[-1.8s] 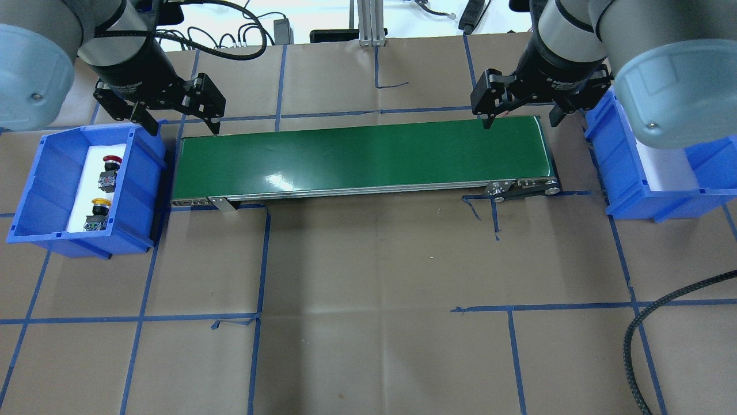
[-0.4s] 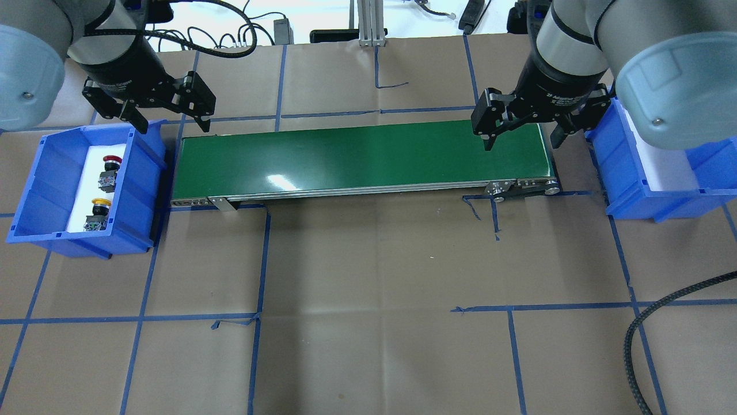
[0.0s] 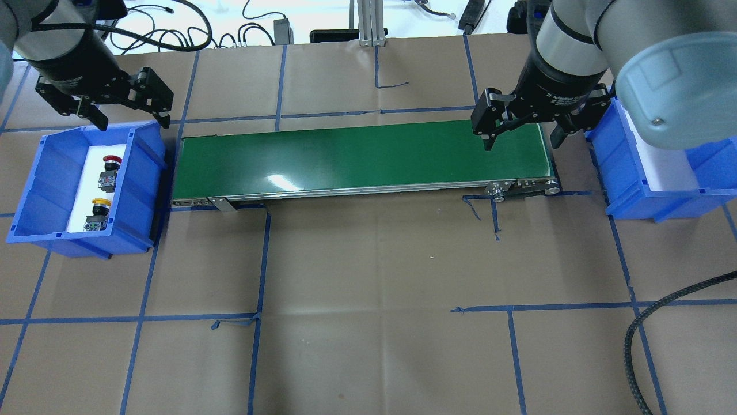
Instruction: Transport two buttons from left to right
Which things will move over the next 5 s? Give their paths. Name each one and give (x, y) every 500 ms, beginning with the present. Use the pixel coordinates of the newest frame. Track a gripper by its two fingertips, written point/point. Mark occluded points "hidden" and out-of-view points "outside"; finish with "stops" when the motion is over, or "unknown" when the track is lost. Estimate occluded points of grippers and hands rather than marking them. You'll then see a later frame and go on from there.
yellow push button: (97, 214) (97, 214) (97, 214) (97, 214) (97, 214) (97, 214) (97, 214) (97, 214) (97, 214) (77, 198) (49, 172)
robot's left gripper: (107, 125)/(165, 122) (31, 136)/(89, 132) outside/(26, 154) outside/(38, 162) (26, 179)/(71, 182) (58, 194)/(99, 197) (71, 202)/(110, 205) (83, 218)/(121, 220) (81, 221)/(115, 222) (77, 209)/(96, 209) (37, 178)/(57, 178)

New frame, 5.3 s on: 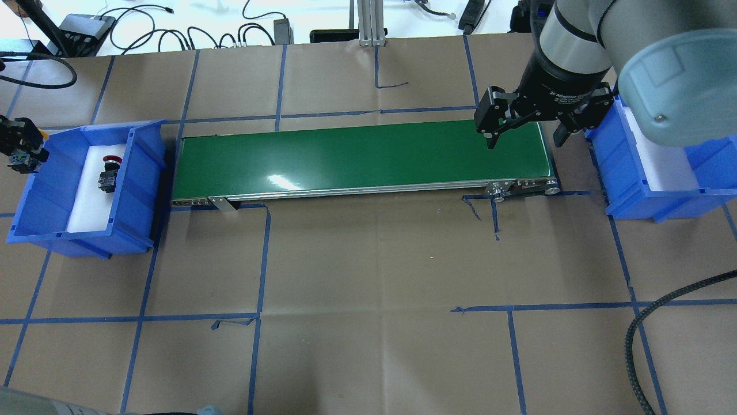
yellow push button: (28, 151) (98, 126) (159, 132) (194, 146) (211, 155) (221, 160) (231, 159) (241, 159) (251, 159) (261, 158) (271, 158)
robot's left gripper: (22, 158)/(43, 157) (89, 129)/(110, 129) (154, 136)/(174, 136) (192, 149)/(210, 149) (201, 164)/(220, 163) (179, 147)/(221, 143) (148, 120)/(196, 119) (106, 110)/(155, 111) (44, 122)/(92, 122) (29, 135)/(73, 138) (55, 147)/(95, 149)
robot's right gripper: (492, 143)/(553, 142) (491, 144)/(552, 143) (491, 144)/(552, 143) (491, 144)/(553, 143) (493, 143)/(554, 142) (495, 142)/(556, 141) (496, 140)/(557, 140) (497, 140)/(558, 140) (497, 141)/(558, 140) (505, 137)/(567, 138) (509, 138)/(570, 139)

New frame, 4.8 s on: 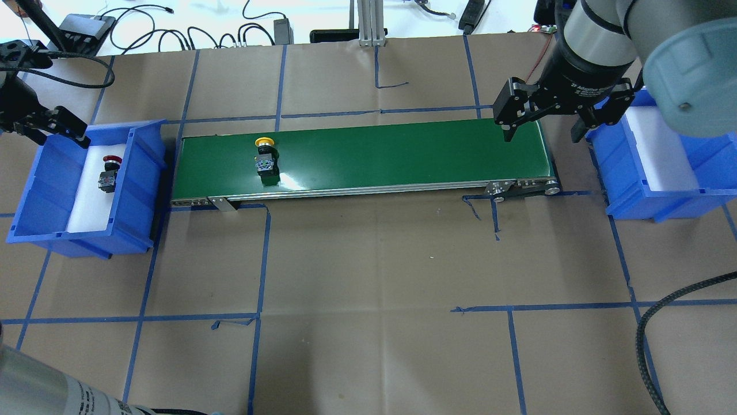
yellow push button: (266, 158) (276, 158) (285, 157) (293, 157) (302, 156) (311, 155) (320, 155) (328, 154) (338, 153) (347, 153) (356, 152)
red push button: (109, 173) (109, 173) (109, 173) (109, 173) (108, 171) (97, 163) (70, 144) (62, 128) (105, 120) (151, 120) (180, 126)
robot's left gripper: (42, 140)/(83, 143) (68, 156)/(106, 159) (80, 167)/(117, 170) (89, 175)/(125, 176) (94, 170)/(117, 171) (90, 163)/(106, 164) (56, 139)/(74, 140) (43, 126)/(62, 126) (93, 115)/(112, 116) (148, 111)/(167, 111) (178, 130)/(196, 131)
robot's right gripper: (509, 136)/(571, 137) (508, 138)/(569, 139) (504, 142)/(564, 144) (500, 146)/(559, 147) (498, 147)/(557, 149) (498, 144)/(557, 146) (496, 147)/(555, 149) (490, 145)/(547, 147) (483, 141)/(537, 144) (477, 140)/(528, 143) (473, 138)/(521, 140)

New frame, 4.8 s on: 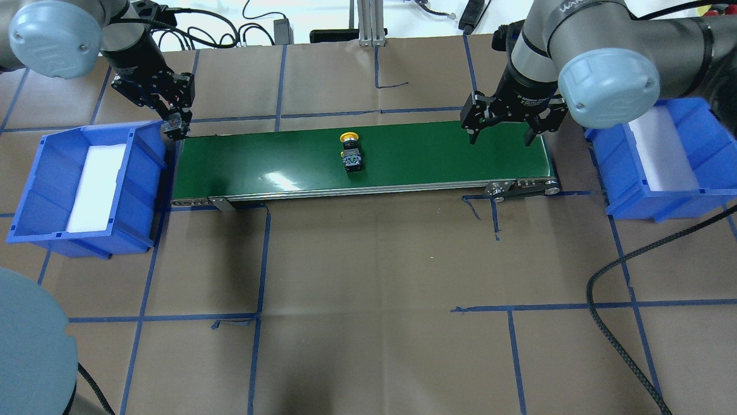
yellow push button: (351, 152) (361, 151) (371, 151) (382, 150) (393, 149) (403, 149) (414, 148) (424, 147) (434, 146) (445, 146) (456, 145)
red push button: (175, 120) (185, 132) (196, 144) (206, 156) (218, 158) (229, 157) (239, 157) (249, 156) (259, 156) (269, 156) (279, 155)
robot's left gripper: (168, 118)/(187, 118) (187, 140)/(204, 141) (195, 152)/(212, 154) (196, 153)/(213, 155) (167, 129)/(209, 132) (145, 118)/(194, 119) (165, 132)/(219, 132) (167, 134)/(221, 134) (164, 130)/(219, 130) stops
robot's right gripper: (474, 139)/(524, 142) (472, 137)/(520, 139) (472, 135)/(520, 137) (472, 136)/(520, 139) (472, 136)/(520, 139) (473, 134)/(521, 136) (471, 134)/(520, 137) (466, 134)/(512, 137) (453, 128)/(495, 133) (446, 128)/(487, 134) (446, 133)/(486, 140)

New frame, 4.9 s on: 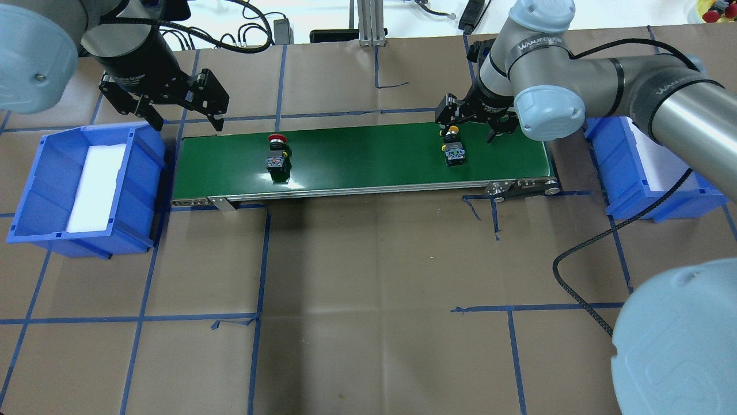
yellow push button: (454, 145) (464, 145) (474, 144) (533, 120) (608, 89) (673, 86) (695, 119) (668, 156) (660, 167) (657, 171) (653, 171)
red push button: (278, 156) (288, 155) (298, 154) (309, 153) (319, 152) (329, 150) (340, 149) (351, 149) (361, 148) (371, 147) (384, 146)
robot's right gripper: (446, 132)/(486, 138) (446, 140)/(486, 146) (458, 147)/(496, 150) (483, 149)/(502, 149) (562, 102)/(584, 99) (681, 94)/(704, 91) (682, 133)/(703, 129) (657, 166)/(677, 163) (650, 177)/(668, 174) (645, 180)/(665, 177) (645, 163)/(689, 157)

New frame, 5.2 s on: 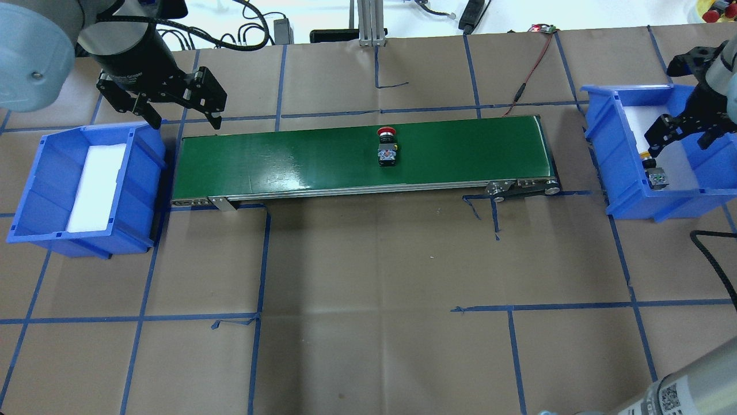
red push button: (387, 146) (398, 145) (408, 145) (419, 144) (429, 143) (439, 143) (451, 142) (462, 142) (471, 141) (481, 138) (530, 114)
robot's right gripper: (654, 154)/(700, 147) (642, 116)/(693, 111) (522, 87)/(569, 89) (476, 95)/(522, 98) (470, 106)/(514, 109) (468, 115)/(511, 120) (460, 124)/(502, 128) (452, 132)/(493, 137) (450, 144)/(490, 148) (467, 151)/(486, 152) (497, 132)/(516, 132)

